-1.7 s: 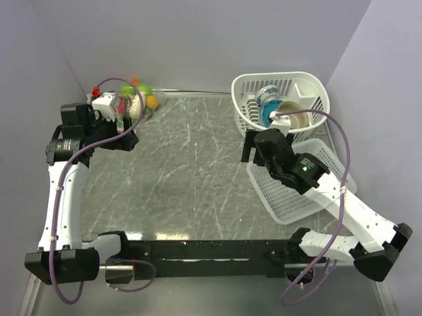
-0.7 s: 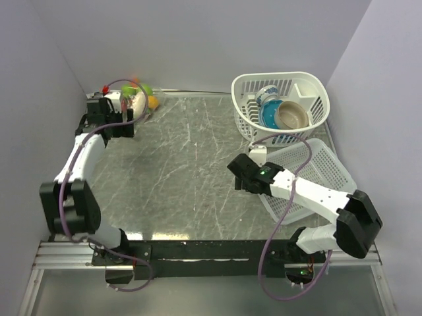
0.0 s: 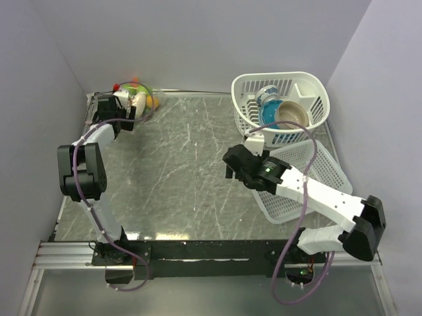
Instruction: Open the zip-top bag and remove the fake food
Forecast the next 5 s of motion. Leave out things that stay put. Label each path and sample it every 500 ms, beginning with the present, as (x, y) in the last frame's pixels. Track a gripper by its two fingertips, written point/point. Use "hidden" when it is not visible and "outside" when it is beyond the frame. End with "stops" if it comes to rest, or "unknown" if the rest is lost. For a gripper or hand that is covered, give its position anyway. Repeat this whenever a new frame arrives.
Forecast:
clear zip-top bag: (135, 105) (135, 108) (135, 111) (145, 145) (151, 168) (159, 180) (150, 196) (150, 196) (153, 193) (159, 188) (160, 175)
shallow white perforated basket: (300, 181) (290, 182) (280, 183) (259, 180) (253, 180) (253, 180) (251, 180) (251, 180) (252, 180) stops
red dragon fruit: hidden hidden (120, 109) (138, 146) (145, 160) (149, 167) (141, 186) (137, 186) (141, 182) (146, 181) (150, 169)
white radish: (138, 105) (140, 110) (142, 114) (151, 144) (155, 168) (157, 176) (153, 201) (142, 208) (143, 207) (159, 203) (160, 192)
small orange fruit: (152, 102) (153, 105) (154, 107) (169, 132) (184, 185) (180, 198) (179, 211) (177, 214) (177, 217) hidden hidden
large green round fruit: (144, 92) (145, 94) (146, 96) (156, 129) (173, 169) hidden (178, 196) hidden (182, 188) (190, 172) (187, 165)
small green round fruit: (128, 91) (129, 93) (131, 95) (143, 132) (159, 158) hidden hidden hidden (164, 179) (166, 174) (168, 164)
red-orange mango: (135, 84) (135, 86) (135, 88) hidden hidden hidden hidden (184, 176) (182, 175) (185, 161) (180, 153)
brown kiwi: hidden hidden hidden hidden hidden hidden (160, 192) hidden hidden (163, 191) (164, 180)
dark green cucumber: (148, 112) (149, 115) (151, 118) (162, 143) (165, 183) hidden (167, 213) (166, 212) hidden hidden hidden
robot's left gripper: (108, 119)/(129, 123) (115, 125)/(130, 129) (130, 138)/(130, 138) (138, 155)/(138, 155) (134, 148)/(134, 148) (140, 152)/(140, 152) (143, 151)/(146, 153) (112, 152)/(127, 157) (114, 170)/(125, 171) (126, 178)/(131, 178) (137, 158)/(137, 158)
robot's right gripper: (233, 169)/(255, 171) (247, 191)/(266, 192) (225, 190)/(239, 189) (194, 178)/(214, 173) (169, 180)/(188, 162) (145, 182)/(161, 161) (136, 173)/(146, 161) (141, 200)/(152, 178) (159, 216)/(170, 197) (179, 188)/(186, 183) (177, 193)/(193, 180)

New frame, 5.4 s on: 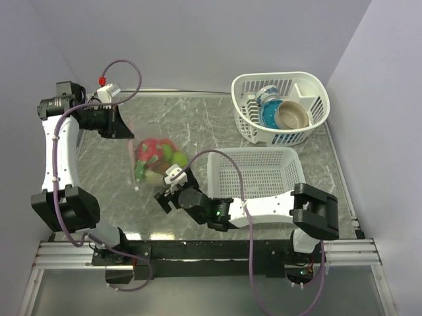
clear zip-top bag: (156, 158) (141, 155) (142, 155) (144, 163) (156, 168) (153, 161) (149, 163) (147, 168) (147, 170) (157, 181) (170, 190)
red dragon fruit: (150, 152) (137, 148) (138, 149) (133, 158) (155, 179) (155, 175) (149, 173) (146, 172) (147, 177) (155, 190) (165, 200)
white radish: (156, 176) (149, 171) (150, 172) (153, 175) (157, 153) (151, 150) (146, 151) (143, 153) (153, 156) (168, 170) (180, 182)
small orange fruit: hidden (154, 173) hidden hidden (155, 133) (148, 129) hidden hidden hidden hidden (201, 165)
large green round fruit: (179, 160) (152, 160) (155, 160) (152, 160) (151, 148) hidden hidden (162, 162) (167, 170) (177, 183) (187, 194)
robot's left gripper: (134, 135)/(134, 135) (133, 130)/(133, 130) (132, 130)/(132, 130) (131, 140)/(131, 140) (113, 117)/(133, 123) (144, 154)/(155, 165) (135, 152)/(147, 162) (142, 149)/(142, 149) (139, 144)/(139, 144) (161, 170)/(161, 170) (164, 173)/(164, 173)
robot's right gripper: (160, 193)/(178, 177) (143, 188)/(163, 172) (135, 193)/(149, 180) (151, 169)/(151, 169) (154, 158)/(154, 158) (150, 146)/(150, 146) (140, 133)/(140, 133) (140, 138)/(140, 138) (153, 140)/(158, 135) (158, 163)/(162, 147) (164, 175)/(164, 169)

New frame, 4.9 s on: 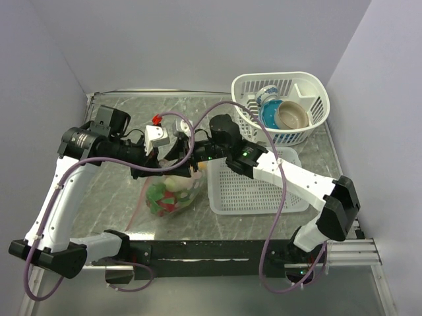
clear zip-top bag: (169, 191) (171, 189) (171, 187) (171, 186) (171, 184) (171, 169) (171, 168) (170, 170) stops
red dragon fruit: (164, 201) (165, 198) (166, 196) (166, 194) (166, 192) (165, 180) (169, 177) (166, 179) (167, 179) (166, 182) (166, 182)
white radish: (179, 182) (180, 179) (180, 178) (180, 177) (179, 175) (182, 159) (181, 158) (179, 161) stops
small orange fruit: (201, 165) (200, 163) (201, 161) (201, 160) (201, 158) (201, 149) (198, 146) (200, 147) stops
large green round fruit: (187, 194) (187, 193) (187, 191) (187, 190) (187, 188) (189, 176) (189, 173) (187, 176) (188, 176) (187, 179) (187, 180)
robot's left gripper: (164, 173)/(164, 173) (161, 167)/(164, 176) (159, 146)/(167, 161) (163, 150)/(168, 161) (163, 153)/(165, 157) (158, 155)/(161, 160) (158, 134)/(166, 144) (166, 137)/(170, 143) (167, 140)/(168, 143) stops
robot's right gripper: (163, 174)/(163, 162) (166, 170)/(166, 170) (165, 170)/(165, 170) (165, 169)/(165, 169) (165, 167)/(165, 167) (168, 144)/(168, 144) (164, 148)/(164, 148) (164, 150)/(164, 150) stops

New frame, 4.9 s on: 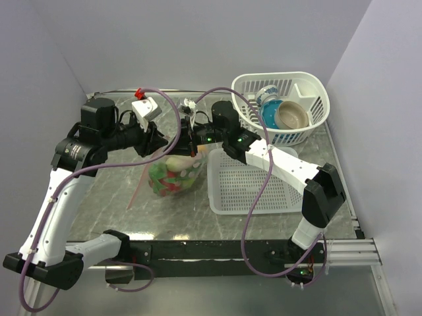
clear zip-top bag: (170, 172) (170, 172) (169, 169) (175, 147) (160, 144) (163, 157) (165, 178) (169, 185) (169, 184) (168, 183) (166, 182)
red dragon fruit: (166, 182) (166, 182) (167, 180) (163, 154) (147, 150) (150, 166) (154, 185) (157, 190) (160, 188) stops
white radish: (180, 163) (180, 163) (181, 159) (185, 143) (172, 143) (170, 152) (174, 175) (180, 185) (182, 186) (182, 182) (182, 179)
small orange fruit: (200, 149) (200, 149) (200, 145) (206, 140) (191, 144) (185, 138) (179, 148) (180, 155) (179, 156) (172, 156) (167, 155)
large green round fruit: (187, 180) (187, 180) (188, 176) (184, 162) (167, 163) (169, 147) (163, 152) (162, 156) (162, 156) (156, 156) (151, 157)
red-orange mango: hidden hidden hidden hidden hidden hidden (152, 165) (151, 165) (148, 165) (142, 168) (138, 170)
brown kiwi: hidden hidden hidden hidden hidden (160, 150) (157, 164) (157, 169) (157, 167) (154, 167) (152, 168)
robot's left gripper: (165, 137)/(168, 142) (167, 140)/(168, 141) (159, 147)/(160, 148) (133, 148)/(134, 149) (108, 151)/(109, 151) (115, 155)/(118, 157) (121, 134)/(129, 140) (161, 146)/(166, 149) (175, 146)/(175, 146) (142, 144)/(150, 144) (128, 139)/(142, 139)
robot's right gripper: (164, 152)/(164, 152) (164, 152)/(164, 152) (162, 148)/(162, 148) (169, 127)/(169, 127) (162, 122)/(162, 122) (166, 135)/(166, 135) (179, 199)/(184, 190) (189, 197)/(200, 179) (174, 226)/(183, 206) (173, 230)/(181, 214) (182, 202)/(187, 197)

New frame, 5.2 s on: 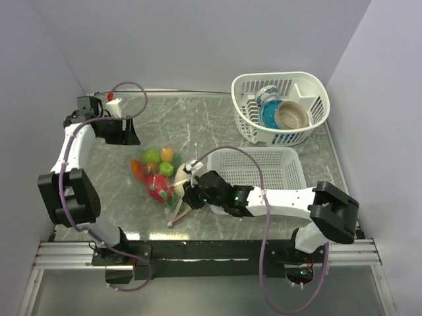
clear zip-top bag: (165, 182) (165, 182) (165, 181) (162, 179) (162, 179) (160, 175) (163, 174) (162, 174) (155, 173) (157, 175) (162, 177)
shallow white perforated basket: (256, 180) (257, 180) (258, 180) (259, 180) (260, 180) (261, 180) (261, 180) (261, 180) (264, 179) (272, 180) (276, 180)
red dragon fruit: (159, 187) (159, 187) (159, 187) (157, 186) (156, 185) (151, 182) (158, 182) (167, 182) (179, 183) (199, 183) (221, 176)
white radish: (182, 179) (182, 179) (182, 178) (180, 175) (179, 174) hidden hidden hidden (194, 170) (216, 168) (247, 165)
small orange fruit: (167, 155) (168, 155) (170, 155) (161, 153) (161, 153) (159, 150) (160, 151) (162, 156) (163, 161) (158, 158) (155, 156)
large green round fruit: (152, 157) (152, 157) (153, 156) (145, 155) (144, 155) (143, 152) (144, 154) (147, 156) (148, 156) (143, 154) (139, 151)
small green round fruit: (166, 169) (167, 169) (167, 168) (163, 166) (162, 166) (159, 165) (160, 165) (162, 169) (161, 174) (156, 173) (154, 171)
brown kiwi: (152, 168) (153, 168) (152, 167) (147, 166) (147, 166) (144, 163) (146, 165) (150, 166) (151, 165) (145, 163) (142, 162)
dark green cucumber: (177, 165) (177, 165) (178, 164) (172, 163) (171, 163) (169, 159) (170, 160) (170, 161) hidden (171, 168) (170, 168)
robot's left gripper: (127, 142)/(140, 143) (133, 154)/(141, 154) (141, 155)/(141, 155) (130, 160)/(130, 160) (130, 159)/(130, 159) (133, 156)/(133, 156) (134, 158)/(134, 158) (133, 158)/(133, 158) (129, 157)/(129, 157) (121, 157)/(121, 157) (121, 157)/(121, 157)
robot's right gripper: (183, 199)/(187, 195) (176, 199)/(190, 189) (179, 201)/(194, 192) (181, 204)/(194, 196) (181, 200)/(193, 192) (163, 190)/(181, 181) (178, 190)/(184, 188) (193, 192)/(193, 192) (197, 195)/(197, 195) (227, 184)/(227, 184) (246, 170)/(246, 170)

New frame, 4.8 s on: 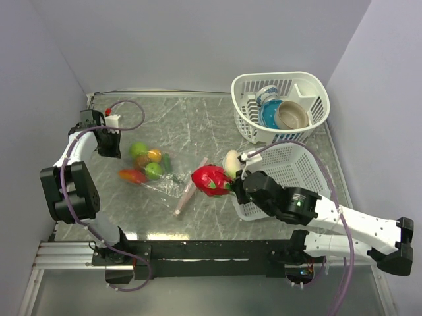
clear zip-top bag: (162, 177) (163, 177) (163, 177) (162, 177) (158, 178) (150, 177) (151, 178) (151, 184) (155, 186) stops
shallow white perforated basket: (277, 180) (275, 180) (256, 179) (249, 176) (250, 176) stops
red dragon fruit: (211, 180) (233, 172) (225, 181) (219, 177) (220, 176) stops
white radish: (232, 165) (264, 165) hidden hidden (243, 172) (242, 172) (244, 173) stops
small orange fruit: (155, 156) (156, 157) (156, 157) (155, 156) (148, 158) (142, 158) (153, 162) (158, 165) (162, 164) stops
large green round fruit: (139, 151) (140, 151) (140, 151) (139, 150) (131, 155) (125, 153) (137, 155) (138, 167) (141, 165) (144, 166) (145, 167)
small green round fruit: (154, 171) (154, 171) (155, 171) (154, 171) (151, 172) (144, 172) (152, 176) (155, 178) stops
red-orange mango: (133, 176) (133, 176) (133, 176) (133, 176) (129, 183) (123, 182) (146, 190) (158, 198) stops
brown kiwi: (142, 161) (142, 162) (143, 162) (143, 162) (138, 166) (132, 166) (138, 173) (142, 190) (144, 191) stops
dark green cucumber: (169, 168) (171, 168) (171, 169) (170, 169) (166, 172) (159, 170) (165, 174) (170, 174) (173, 176) hidden hidden
robot's left gripper: (121, 156)/(121, 156) (123, 157)/(123, 157) (122, 156)/(122, 156) (123, 156)/(123, 156) (117, 169)/(117, 169) (108, 165)/(108, 165) (122, 140)/(122, 140) (116, 168)/(116, 168) (125, 169)/(125, 169) (129, 169)/(129, 169) (129, 171)/(129, 171)
robot's right gripper: (233, 185)/(233, 185) (262, 178)/(262, 178) (240, 193)/(250, 191) (216, 178)/(238, 172) (177, 205)/(191, 196) (184, 195)/(193, 191) (183, 196)/(191, 191) (185, 199)/(194, 194) (183, 200)/(191, 195) (172, 198)/(184, 191) (177, 196)/(177, 196)

